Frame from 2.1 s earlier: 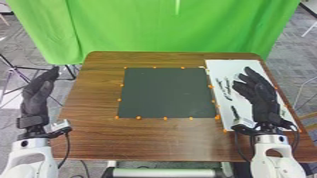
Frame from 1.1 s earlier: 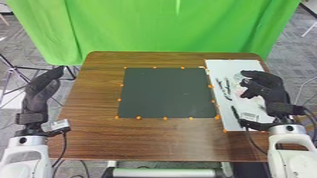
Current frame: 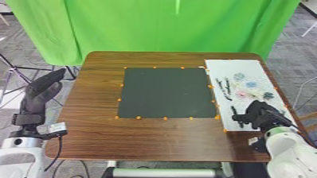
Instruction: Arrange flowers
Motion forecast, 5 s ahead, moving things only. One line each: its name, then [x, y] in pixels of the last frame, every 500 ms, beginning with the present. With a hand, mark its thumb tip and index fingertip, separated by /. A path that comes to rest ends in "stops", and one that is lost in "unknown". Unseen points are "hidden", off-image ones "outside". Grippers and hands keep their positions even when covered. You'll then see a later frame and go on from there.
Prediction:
dark green leafy sprig: [237, 117] [238, 117] [238, 115] [240, 112] [241, 110] [212, 93] [150, 83] [139, 94] [139, 99] [139, 103] [138, 104]
left robot hand: [60, 83]/[65, 69] [61, 83]/[66, 70] [60, 83]/[66, 70] [57, 83]/[64, 69] [54, 83]/[62, 69] [36, 73]/[48, 62] [23, 74]/[32, 64] [39, 82]/[47, 72] [41, 83]/[49, 74] [44, 85]/[52, 75] [44, 85]/[52, 75]
right robot hand: [232, 117]/[246, 112] [231, 119]/[244, 115] [232, 118]/[243, 115] [235, 116]/[242, 115] [237, 114]/[242, 114] [209, 95]/[212, 96] [149, 84]/[151, 88] [139, 96]/[140, 100] [138, 101]/[139, 105] [137, 106]/[139, 109] [137, 107]/[138, 110]

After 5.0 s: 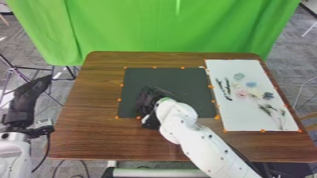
left robot hand: [44, 85]/[52, 75] [44, 84]/[52, 75] [46, 85]/[54, 76] [46, 85]/[54, 75] [46, 85]/[54, 75] [46, 85]/[54, 75] [46, 85]/[54, 75] [50, 85]/[58, 76] [50, 89]/[57, 80] [50, 94]/[57, 85] [53, 96]/[60, 87]
right robot hand: [137, 107]/[138, 110] [136, 109]/[138, 111] [136, 110]/[140, 112] [135, 111]/[133, 112] [133, 113]/[127, 112] [132, 113]/[122, 111] [132, 106]/[122, 102] [181, 75]/[182, 77] [238, 71]/[248, 78] [260, 87]/[272, 93] [270, 95]/[282, 100]

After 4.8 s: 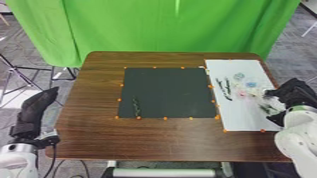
light green bushy sprig: [273, 114] [273, 114] [273, 114] [274, 110] [275, 105] [270, 101] [239, 99] [208, 98] [185, 96] [172, 95] [167, 97]
right robot hand: [265, 92]/[278, 97] [276, 99]/[289, 104] [269, 106]/[284, 110] [273, 104]/[284, 108] [277, 102]/[284, 105] [274, 100]/[278, 103] [242, 98]/[247, 101] [210, 97]/[215, 99] [188, 95]/[193, 98] [174, 94]/[179, 97] [168, 95]/[173, 98]

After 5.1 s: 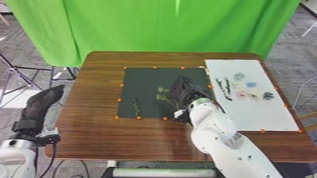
light green bushy sprig: [167, 97] [165, 98] [159, 100] [159, 101] [159, 102] [159, 104] stops
forked dark green sprig: [224, 89] [224, 89] [224, 89] [224, 89] [224, 89] [224, 89] [224, 89] [224, 89] [224, 89] [223, 88] [219, 86]
left robot hand: [57, 94]/[64, 85] [57, 94]/[64, 85] [58, 94]/[65, 85] [60, 94]/[67, 85] [61, 94]/[68, 86] [62, 95]/[69, 86] [62, 95]/[69, 86] [62, 96]/[69, 87] [64, 95]/[71, 87] stops
right robot hand: [167, 95]/[172, 98] [163, 97]/[167, 100] [157, 99]/[161, 103] [157, 100]/[161, 104] [157, 101]/[161, 105] [157, 101]/[164, 105] [162, 96]/[170, 100] [210, 78]/[221, 84] [222, 82]/[233, 88] [221, 87]/[230, 90] [223, 90]/[228, 91]

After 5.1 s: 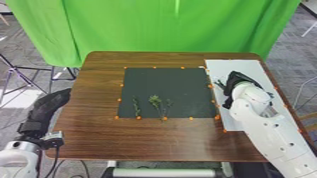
forked dark green sprig: [218, 85] [213, 81] [200, 73] [194, 82] [190, 91] [188, 97] [186, 98] [185, 100] [185, 103] stops
left robot hand: [64, 97]/[71, 89] [63, 97]/[70, 89] [63, 97]/[70, 89] [65, 97]/[72, 89] [67, 98]/[74, 90] [68, 98]/[75, 90] [70, 99]/[77, 91] stops
right robot hand: [224, 90]/[228, 91] [221, 88]/[224, 88] [210, 78]/[214, 80] [202, 87]/[206, 88] [195, 95]/[199, 96] [190, 100]/[194, 102] [188, 102]/[192, 104] [185, 102]/[190, 105] [184, 99]/[191, 101] [192, 88]/[199, 90] [212, 92]/[218, 92]

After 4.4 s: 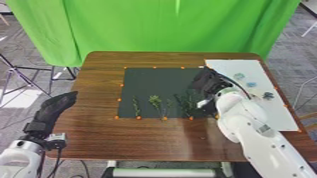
pink flower: [241, 93] [241, 93] [241, 93] [241, 93] [239, 94] hidden hidden hidden [122, 104] [123, 107] [126, 107]
left robot hand: [70, 99]/[78, 91] [71, 100]/[79, 92] [73, 101]/[80, 92] [73, 101]/[80, 92] [73, 101]/[80, 92] [67, 98]/[74, 90] [63, 94]/[70, 85] [61, 89]/[67, 80] [60, 87]/[67, 77] [64, 87]/[71, 78] [66, 87]/[73, 78]
right robot hand: [188, 88]/[195, 89] [208, 91]/[214, 91] [227, 94]/[233, 93] [238, 98]/[243, 94] [236, 98]/[240, 93] [218, 84]/[222, 80] [182, 88]/[184, 84] [144, 98]/[143, 92] [121, 104]/[118, 99] [122, 107]/[119, 101] [124, 107]/[121, 100]

